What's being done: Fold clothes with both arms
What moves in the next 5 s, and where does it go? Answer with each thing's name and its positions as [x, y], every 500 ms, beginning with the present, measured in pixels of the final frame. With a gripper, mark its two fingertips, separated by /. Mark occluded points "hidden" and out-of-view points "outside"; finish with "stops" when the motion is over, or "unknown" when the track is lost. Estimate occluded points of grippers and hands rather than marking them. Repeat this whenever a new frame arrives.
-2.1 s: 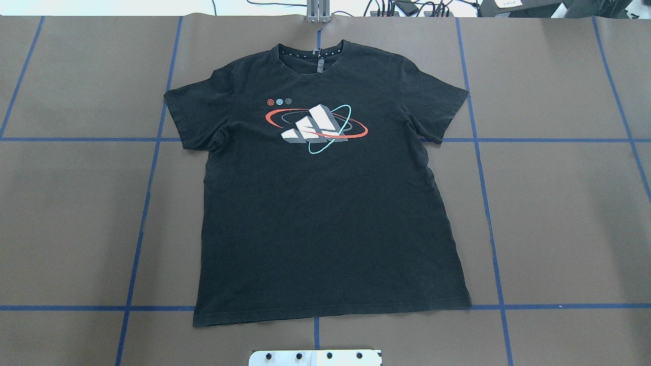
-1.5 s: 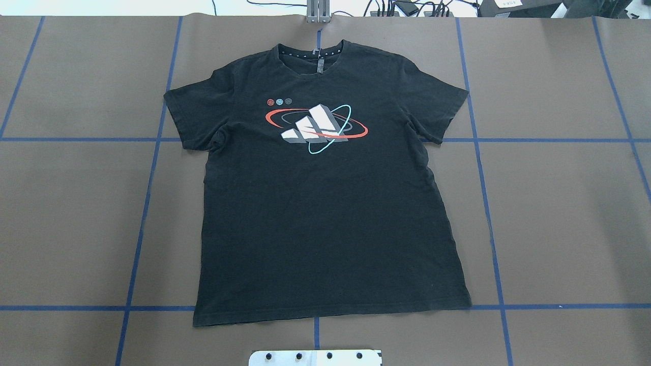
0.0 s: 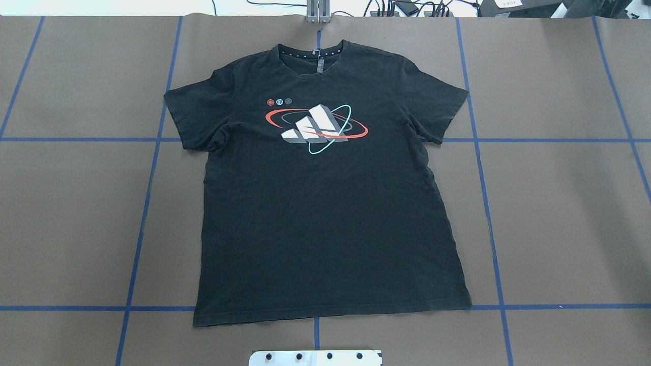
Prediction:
robot's left gripper: outside outside [22, 27]/[54, 46] [73, 39]/[104, 52] [85, 48]/[116, 61] [89, 52]/[119, 65] stops
robot's right gripper: outside outside outside [561, 94]/[595, 94] [469, 83]/[499, 87] [450, 87]/[477, 89] [452, 91]/[472, 93] [455, 92]/[465, 93] [453, 86]/[454, 86] [433, 78]/[433, 78] [384, 72]/[385, 72]

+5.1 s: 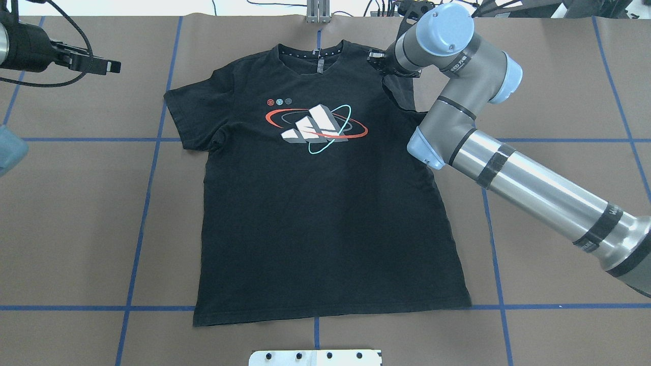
robot's left gripper: [89, 54]/[119, 67] [89, 55]/[119, 67] [89, 55]/[119, 68] [105, 63]/[137, 70] [134, 65]/[166, 68] [154, 85]/[186, 89] [163, 87]/[190, 90] [166, 89]/[188, 91] [167, 90]/[184, 92] [167, 91]/[181, 93] [173, 92]/[174, 93]
robot's right gripper: [382, 73]/[382, 73] [354, 81]/[355, 81] [343, 85]/[352, 88] [338, 73]/[370, 83] [397, 82]/[433, 86] [450, 91]/[487, 92] stops

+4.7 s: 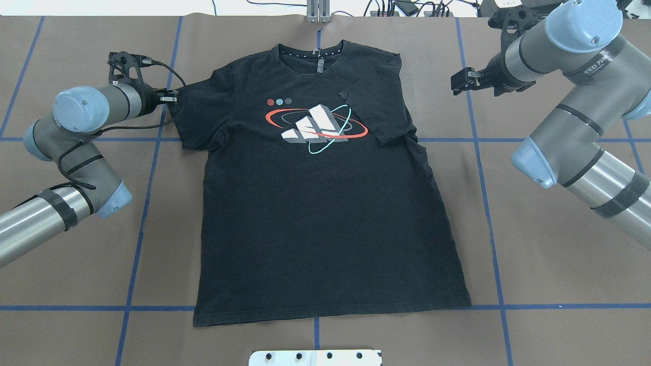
robot's left gripper: [168, 92]/[179, 93] [174, 91]/[175, 91] [193, 81]/[193, 81] [227, 73]/[227, 73] [279, 93]/[279, 93] [287, 96]/[288, 96] [271, 91]/[295, 89] [214, 121]/[250, 122] [180, 186]/[217, 187] [181, 260]/[217, 262] [190, 310]/[225, 310]
robot's right gripper: [455, 92]/[492, 93] [455, 92]/[492, 93] [455, 92]/[492, 93] [455, 91]/[492, 93] [455, 91]/[492, 93] [454, 92]/[491, 94] [455, 92]/[492, 94] [460, 125]/[499, 129] [457, 183]/[498, 189] [463, 240]/[506, 245] [459, 253]/[502, 257]

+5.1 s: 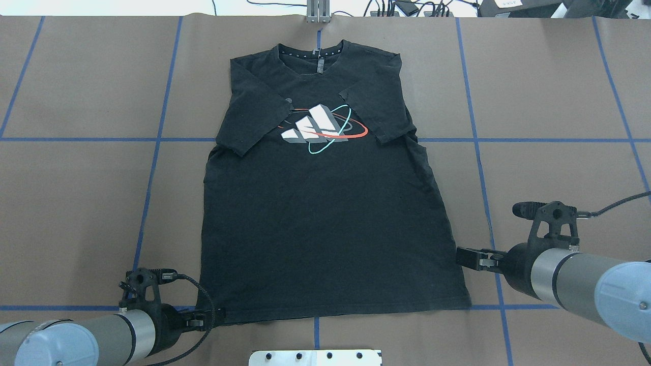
robot's left gripper: [190, 312]/[225, 311] [190, 315]/[220, 314] [193, 316]/[218, 315] [195, 316]/[217, 315] [199, 316]/[214, 316] [206, 314]/[207, 314] [207, 313]/[207, 313] [208, 312]/[209, 312] stops
robot's right gripper: [459, 253]/[502, 257] [458, 253]/[501, 257] [458, 253]/[501, 257] [458, 253]/[501, 257] [458, 253]/[501, 257] [458, 253]/[501, 257] [459, 256]/[502, 260] [457, 266]/[500, 270] [452, 272]/[490, 277] [457, 291]/[493, 296] [457, 300]/[483, 303]

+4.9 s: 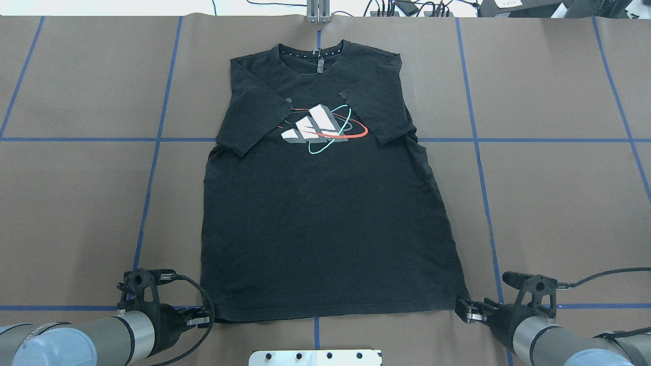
black printed T-shirt: [324, 196] [324, 196] [324, 196] [324, 196] [324, 196] [324, 196] [321, 211] [319, 233] [323, 261] [326, 254] [329, 225]
robot's left gripper: [211, 309]/[212, 309] [212, 309]/[212, 309] [212, 308]/[212, 308] [211, 308]/[212, 308] [212, 308]/[212, 308] [213, 307]/[213, 307] [208, 311]/[209, 311] [179, 333]/[180, 333] [159, 362]/[160, 363] [179, 312]/[180, 312] [208, 231]/[209, 231]
robot's right gripper: [458, 299]/[483, 302] [454, 304]/[477, 307] [460, 305]/[469, 306] [460, 303]/[472, 304] [461, 303]/[469, 304] [466, 294]/[466, 294] [460, 296]/[461, 296] [462, 362]/[462, 362] outside [475, 353]/[475, 353] [473, 285]/[474, 285]

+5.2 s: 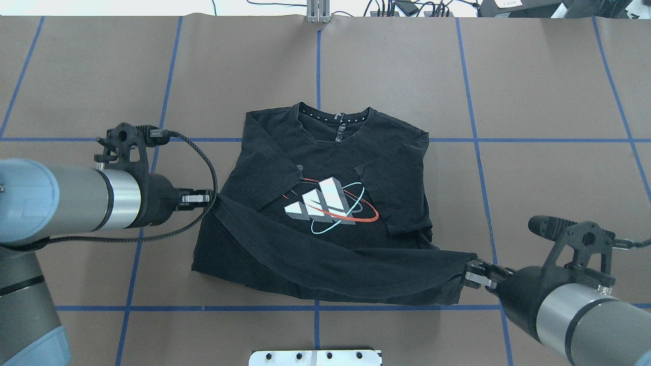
black printed T-shirt: [330, 213] [330, 204] [329, 194] [329, 187] [328, 182] [328, 177] [326, 170] [324, 165] stops
robot's left gripper: [212, 200]/[213, 200] [222, 144]/[222, 144] [230, 120]/[231, 120] [236, 106]/[237, 106] [234, 99]/[235, 99] [236, 97]/[237, 97] [230, 88]/[230, 88] [227, 78]/[227, 78] [224, 81]/[224, 81] [224, 83]/[225, 83] [223, 81]/[244, 87]
robot's right gripper: [472, 265]/[473, 265] [459, 216]/[459, 216] [438, 168]/[439, 168] [438, 134]/[439, 134] [438, 116]/[438, 116] [440, 111]/[440, 111] [446, 109]/[447, 109] [451, 110]/[451, 111] [452, 112]/[453, 112] [451, 113]/[452, 114] [432, 110]/[454, 116]

